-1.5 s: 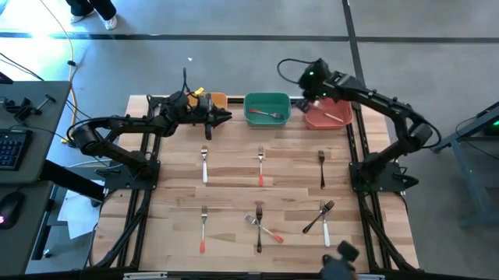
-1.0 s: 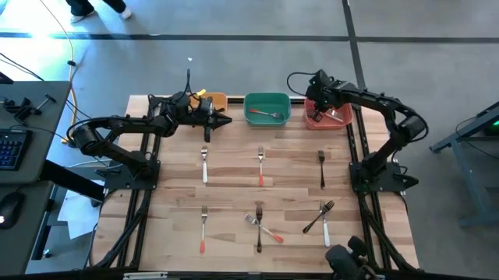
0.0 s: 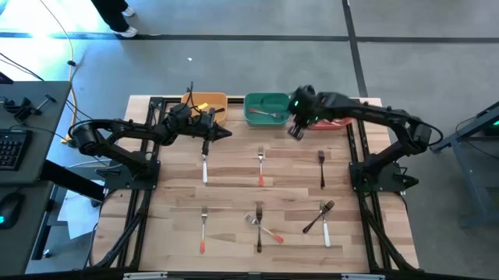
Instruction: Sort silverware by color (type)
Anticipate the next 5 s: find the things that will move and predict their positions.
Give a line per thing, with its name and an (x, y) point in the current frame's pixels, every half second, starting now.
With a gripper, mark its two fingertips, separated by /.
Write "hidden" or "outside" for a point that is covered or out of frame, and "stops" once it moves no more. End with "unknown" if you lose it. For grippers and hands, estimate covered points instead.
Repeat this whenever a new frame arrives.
red-handled fork: (264, 229) (264, 229) (264, 229) (264, 229) (264, 229) (264, 229) hidden hidden (270, 107) (269, 109) (268, 112)
robot's right gripper: (295, 123)/(295, 123) (273, 170)/(273, 170) (272, 206)/(273, 201) (265, 227)/(267, 220) (265, 231)/(266, 225) (269, 224)/(270, 222) (268, 208)/(268, 208) (267, 126)/(267, 126) (270, 104)/(270, 104) (271, 109)/(271, 108) (273, 111)/(273, 111)

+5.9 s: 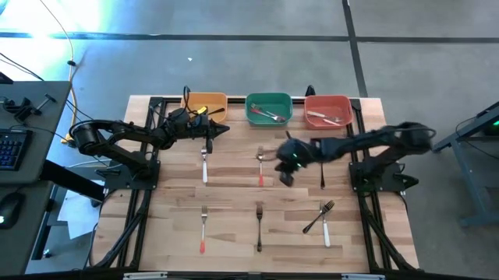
black fork: (319, 216) (319, 216) (319, 216) (313, 209) (307, 201) (301, 194) (279, 171) (257, 149) (246, 139) (244, 138) (234, 127)
robot's left gripper: (230, 128)/(230, 128) (229, 130)/(229, 130) (228, 134)/(228, 134) (228, 134)/(228, 134) (228, 135)/(228, 135) (232, 142)/(232, 142) (246, 144)/(245, 152) (249, 139)/(249, 150) (250, 139)/(249, 150) (249, 142)/(249, 143) (246, 130)/(246, 130)
robot's right gripper: (276, 171)/(276, 171) (312, 203)/(312, 203) (318, 218)/(317, 212) (321, 220)/(319, 214) (316, 214)/(316, 213) (293, 184)/(293, 184) (264, 147)/(264, 147) (252, 141)/(252, 141) (244, 141)/(244, 141) (243, 140)/(243, 140) (251, 130)/(253, 125)

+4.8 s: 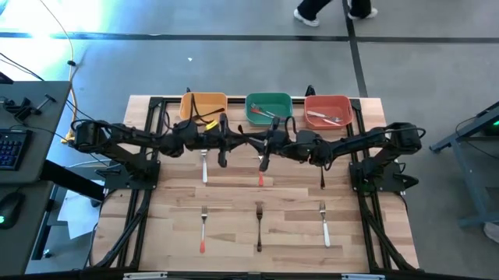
black fork: (244, 137) (220, 111) (210, 104) (209, 108) (208, 113) stops
red-handled fork: (260, 166) (260, 166) (260, 166) (260, 166) (260, 166) (260, 166) (263, 164) (272, 149) (272, 142) stops
robot's left gripper: (249, 138)/(249, 138) (222, 107)/(222, 107) (204, 107)/(204, 107) (202, 103)/(204, 105) (216, 114)/(216, 114) (219, 127)/(219, 128) (218, 129)/(219, 129) (214, 126)/(214, 126) (211, 123)/(211, 124) stops
robot's right gripper: (244, 137)/(245, 135) (267, 126)/(268, 125) (269, 129)/(269, 129) (270, 132)/(270, 132) (275, 146)/(275, 146) (261, 158)/(265, 154) (260, 158)/(263, 155) (268, 149)/(268, 149) (270, 106)/(270, 106) (265, 133)/(267, 128) (268, 140)/(270, 137)

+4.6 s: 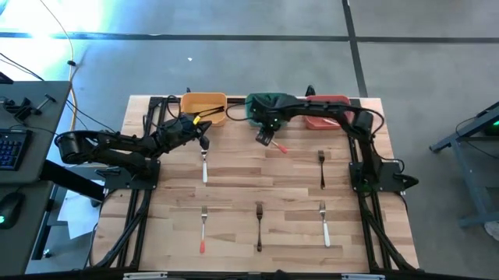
red-handled fork: (272, 142) (275, 141) (275, 132) (272, 111) (271, 111) (270, 113) (268, 115) stops
robot's left gripper: (211, 122)/(212, 123) (212, 122)/(212, 122) (212, 122)/(212, 122) (212, 121)/(212, 122) (212, 121)/(212, 122) (213, 124)/(213, 125) (214, 130)/(215, 130) (216, 133)/(216, 134) (217, 135)/(217, 135) (214, 145)/(217, 148) (204, 153)/(209, 156)
robot's right gripper: (266, 135)/(268, 130) (269, 140)/(270, 137) (272, 135)/(272, 135) (268, 98)/(268, 98) (271, 106)/(271, 106) (272, 109)/(272, 109) (269, 113)/(269, 113) (266, 110)/(266, 110) (256, 113)/(256, 113) (269, 127)/(269, 127) (267, 138)/(267, 138)

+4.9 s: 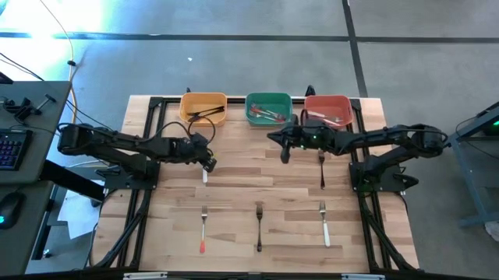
white-handled fork: (204, 164) (205, 163) (212, 159) (217, 157) (217, 159) (217, 160) (216, 162) (216, 163) (215, 163) (215, 163) (225, 157)
robot's left gripper: (207, 152)/(212, 155) (202, 156)/(207, 159) (209, 155)/(210, 156) (233, 151)/(233, 151) (219, 156)/(220, 161) (216, 161)/(216, 162) (225, 156)/(225, 156) (221, 160)/(220, 163) (222, 161)/(221, 165) (218, 164)/(218, 164) (224, 159)/(224, 159)
robot's right gripper: (267, 136)/(267, 136) (267, 144)/(267, 143) (267, 150)/(267, 150) (257, 161)/(258, 159) (253, 164)/(255, 157) (254, 165)/(256, 158) (254, 168)/(255, 161) (254, 170)/(255, 163) (254, 170)/(256, 163) (255, 170)/(256, 164) (255, 174)/(256, 168)

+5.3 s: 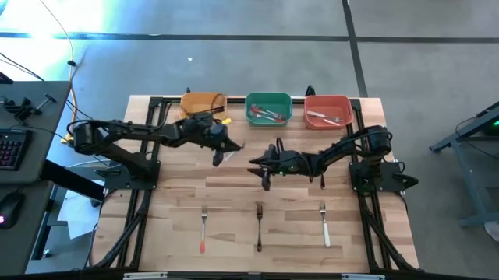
white-handled fork: (232, 153) (242, 144) (249, 142) (253, 141) hidden (326, 116) stops
robot's right gripper: (247, 169)/(249, 163) (233, 153)/(235, 147) (234, 152)/(234, 151) (275, 129)/(276, 128) (323, 110)/(323, 109) (331, 116)/(331, 115) (333, 114)/(335, 108) (320, 114)/(321, 114) (311, 153)/(313, 152) (322, 160)/(328, 159) (316, 159)/(322, 158)

